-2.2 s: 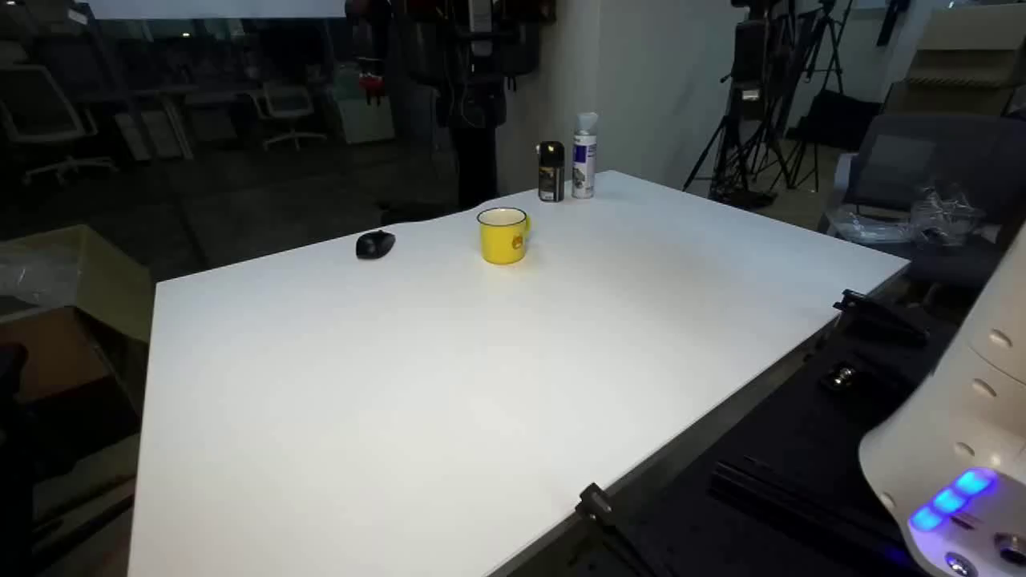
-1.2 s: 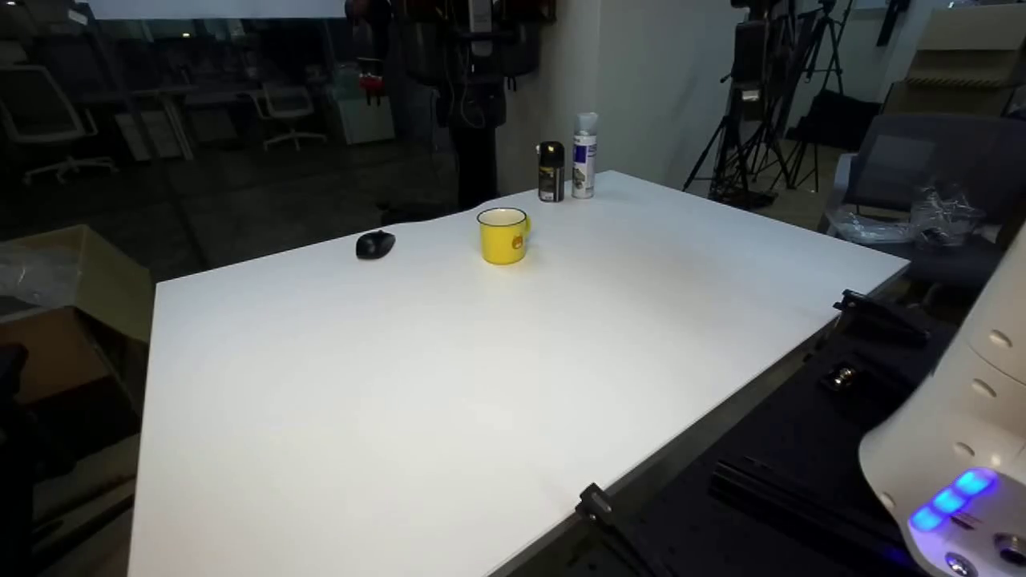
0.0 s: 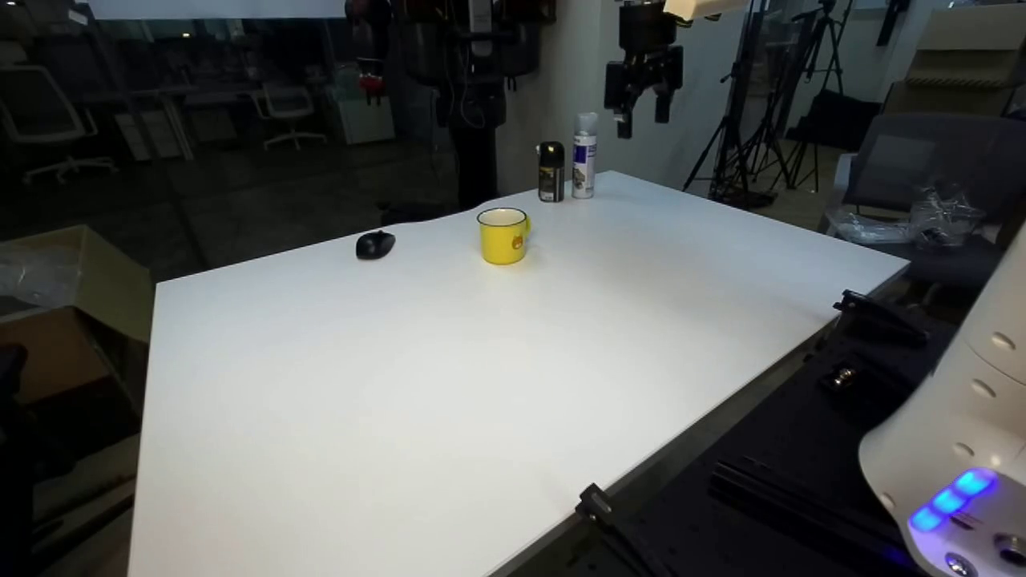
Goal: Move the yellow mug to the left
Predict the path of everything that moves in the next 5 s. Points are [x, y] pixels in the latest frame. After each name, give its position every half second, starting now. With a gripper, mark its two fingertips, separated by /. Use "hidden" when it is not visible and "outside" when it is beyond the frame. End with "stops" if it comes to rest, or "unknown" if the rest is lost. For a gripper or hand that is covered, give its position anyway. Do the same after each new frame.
gripper: [660, 121]/[626, 136] [617, 130]/[579, 138] [581, 148]/[546, 156] [579, 153]/[541, 159] [574, 166]/[537, 172] [567, 186]/[532, 195] [565, 188]/[530, 198] [564, 200]/[528, 210] [551, 203]/[515, 212] [526, 197]/[490, 207] [520, 199]/[491, 207]

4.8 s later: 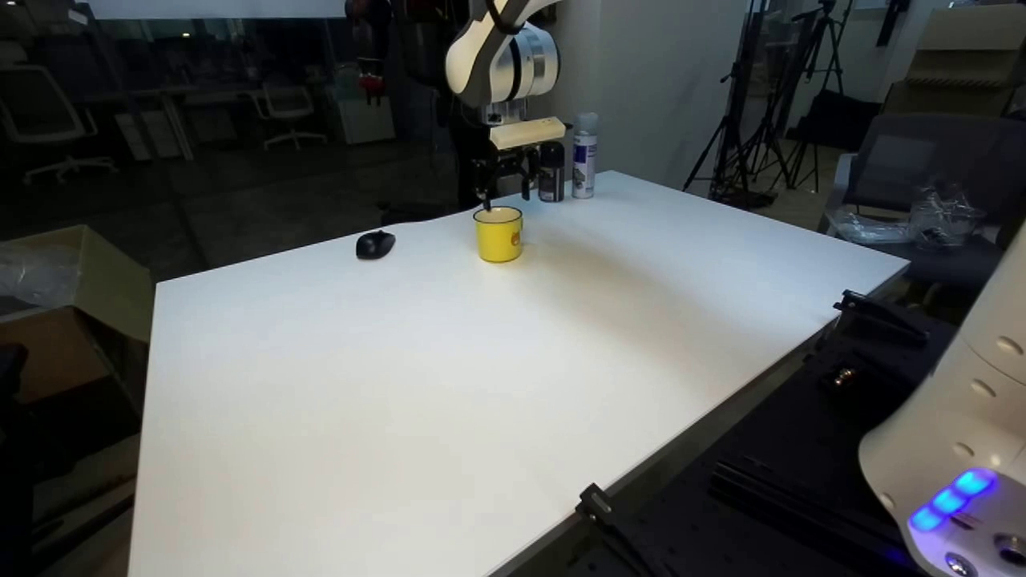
yellow mug: [499, 234] [493, 233] [489, 234] [487, 234] [487, 234] [487, 234] [487, 234] [494, 233] [493, 234] [479, 238] [459, 247]
gripper: [525, 197]/[489, 207] [513, 203]/[495, 208] [502, 212]/[501, 212] [502, 211]/[491, 215] [498, 204]/[469, 214] [504, 206]/[470, 218] [518, 208]/[485, 219] [520, 213]/[506, 217] [514, 214]/[510, 215] [498, 217]/[495, 218] [473, 230]/[469, 231]

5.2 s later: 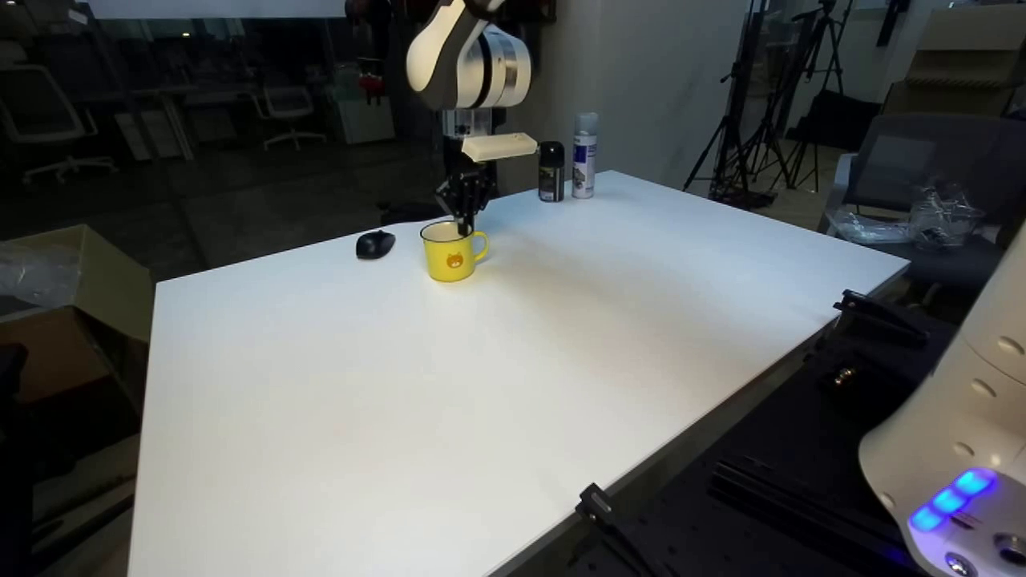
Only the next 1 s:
gripper: [468, 232]/[464, 233] [465, 241]/[459, 243] [490, 244]/[465, 252]

